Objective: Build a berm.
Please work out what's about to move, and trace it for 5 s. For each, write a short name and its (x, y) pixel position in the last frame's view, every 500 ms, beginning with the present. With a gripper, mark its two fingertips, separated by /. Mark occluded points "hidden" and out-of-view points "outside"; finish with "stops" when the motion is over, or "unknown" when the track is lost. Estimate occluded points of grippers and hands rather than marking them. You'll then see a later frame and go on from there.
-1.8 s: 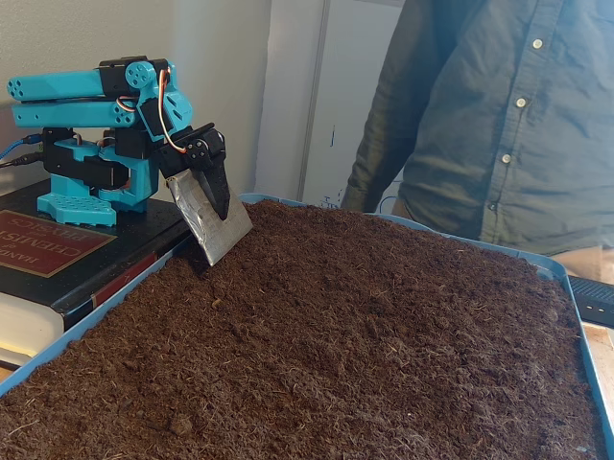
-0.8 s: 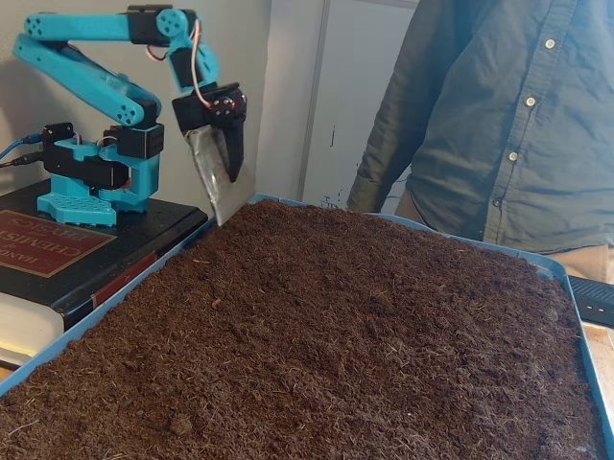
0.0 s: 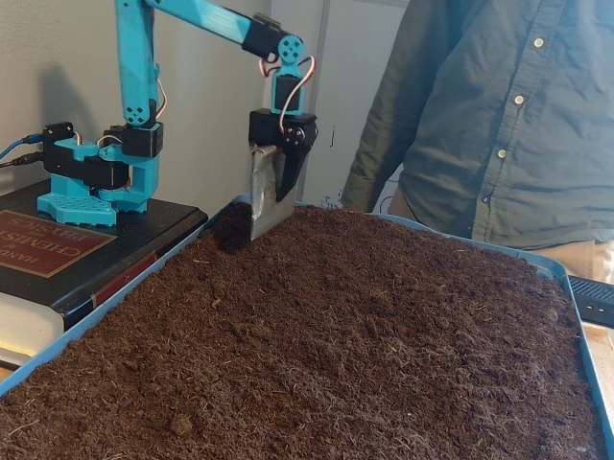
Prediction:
silver scraper blade: (272, 189) (253, 212) (259, 222) (275, 230) (303, 227) (346, 216) (300, 210) (259, 228) (273, 244) (274, 249) (262, 250)
black robot gripper: (278, 201)/(270, 199) (258, 228)/(250, 223) (264, 237)/(256, 233) (282, 243)/(273, 240) (310, 238)/(302, 235) (354, 222)/(346, 222) (307, 219)/(299, 217) (266, 240)/(257, 236) (279, 257)/(270, 253) (280, 260)/(271, 256) (270, 261)/(260, 256)

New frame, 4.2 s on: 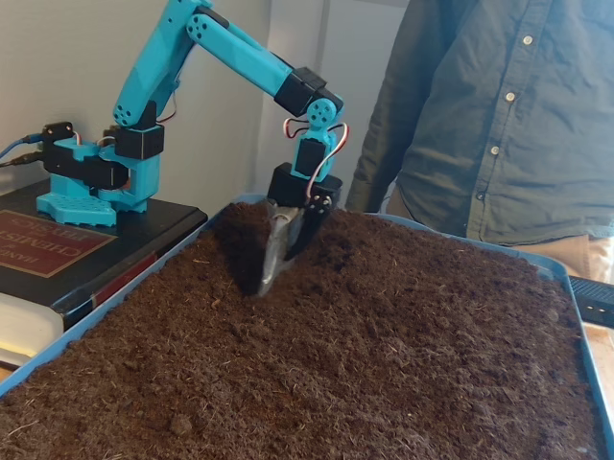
silver scraper blade: (281, 248) (269, 249) (257, 250) (246, 251) (256, 273) (299, 275) (335, 256) (291, 205) (271, 243) (306, 249) (350, 241)
black robot gripper: (286, 260)/(277, 256) (276, 260)/(267, 256) (265, 261)/(256, 257) (255, 262)/(246, 257) (263, 286)/(254, 281) (304, 292)/(296, 287) (344, 264)/(335, 263) (296, 217)/(288, 213) (276, 256)/(268, 252) (313, 259)/(304, 256) (360, 249)/(350, 247)

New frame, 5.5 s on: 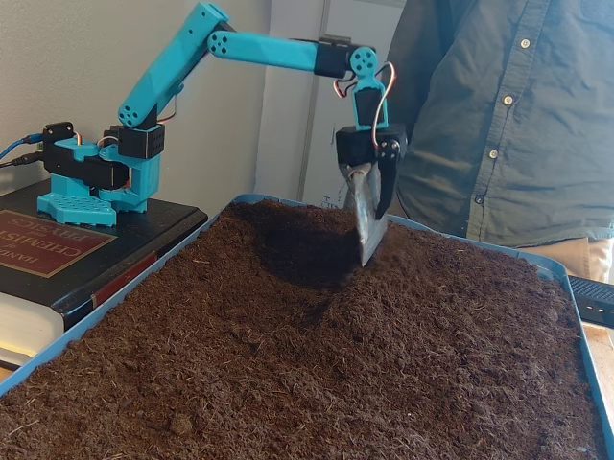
silver scraper blade: (366, 212) (296, 184) (289, 201) (289, 219) (300, 232) (319, 239) (350, 235) (351, 210) (362, 201) (401, 222) (440, 243)
black robot gripper: (377, 219)/(367, 219) (300, 198)/(292, 195) (293, 215)/(285, 211) (293, 232)/(285, 228) (306, 243)/(298, 239) (328, 244)/(318, 242) (362, 244)/(352, 242) (361, 220)/(352, 219) (371, 209)/(361, 209) (410, 226)/(402, 229) (450, 244)/(442, 248)

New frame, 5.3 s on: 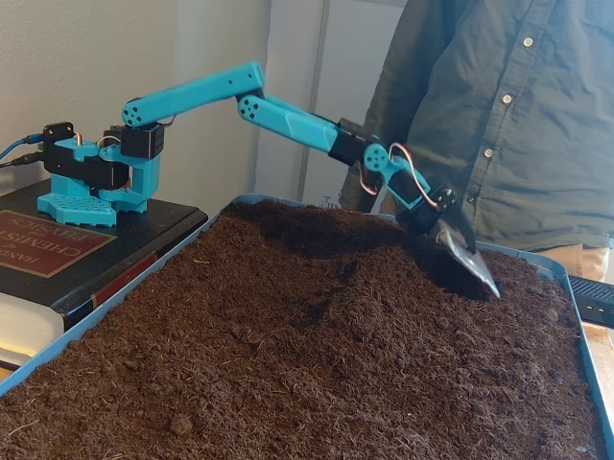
silver scraper blade: (463, 256) (446, 262) (428, 257) (414, 245) (427, 226) (461, 246) (460, 292) (441, 302) (417, 292) (397, 285) (407, 301)
black robot gripper: (474, 254)/(466, 260) (456, 264)/(448, 267) (440, 264)/(432, 266) (427, 254)/(418, 256) (439, 231)/(430, 234) (474, 248)/(465, 252) (476, 294)/(466, 298) (456, 308)/(446, 310) (431, 303)/(421, 304) (410, 297)/(400, 296) (421, 311)/(411, 311)

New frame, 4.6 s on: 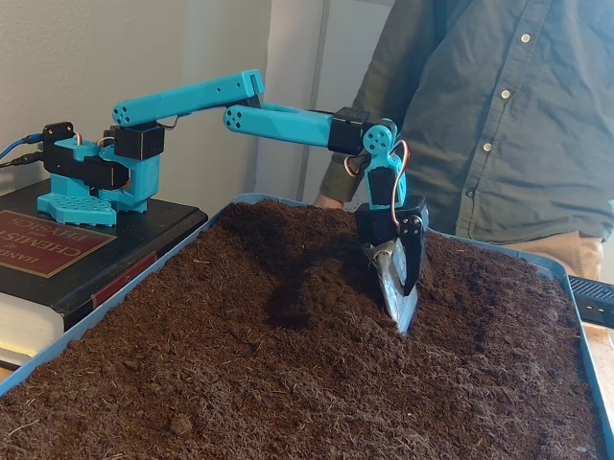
silver scraper blade: (393, 284) (410, 306) (428, 328) (439, 346) (430, 346) (407, 332) (383, 319) (365, 290) (350, 252) (334, 214) (292, 209)
black robot gripper: (406, 295)/(396, 294) (425, 315)/(415, 315) (444, 335)/(433, 337) (457, 351)/(446, 354) (447, 352)/(436, 354) (420, 340)/(410, 340) (393, 329)/(384, 326) (373, 301)/(364, 298) (357, 263)/(348, 260) (341, 225)/(332, 222) (299, 219)/(289, 216)

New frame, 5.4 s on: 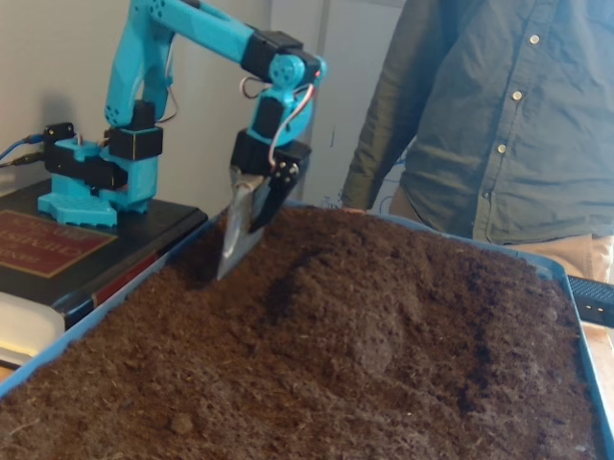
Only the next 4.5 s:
silver scraper blade: (244, 222) (222, 261) (209, 254) (197, 248) (199, 254) (209, 271) (247, 278) (266, 270) (297, 247) (321, 206)
black robot gripper: (250, 232)/(241, 228) (228, 267)/(219, 264) (216, 261)/(207, 256) (204, 254)/(196, 249) (205, 263)/(197, 258) (218, 282)/(208, 277) (257, 292)/(248, 287) (276, 285)/(266, 281) (307, 259)/(297, 256) (334, 218)/(324, 218)

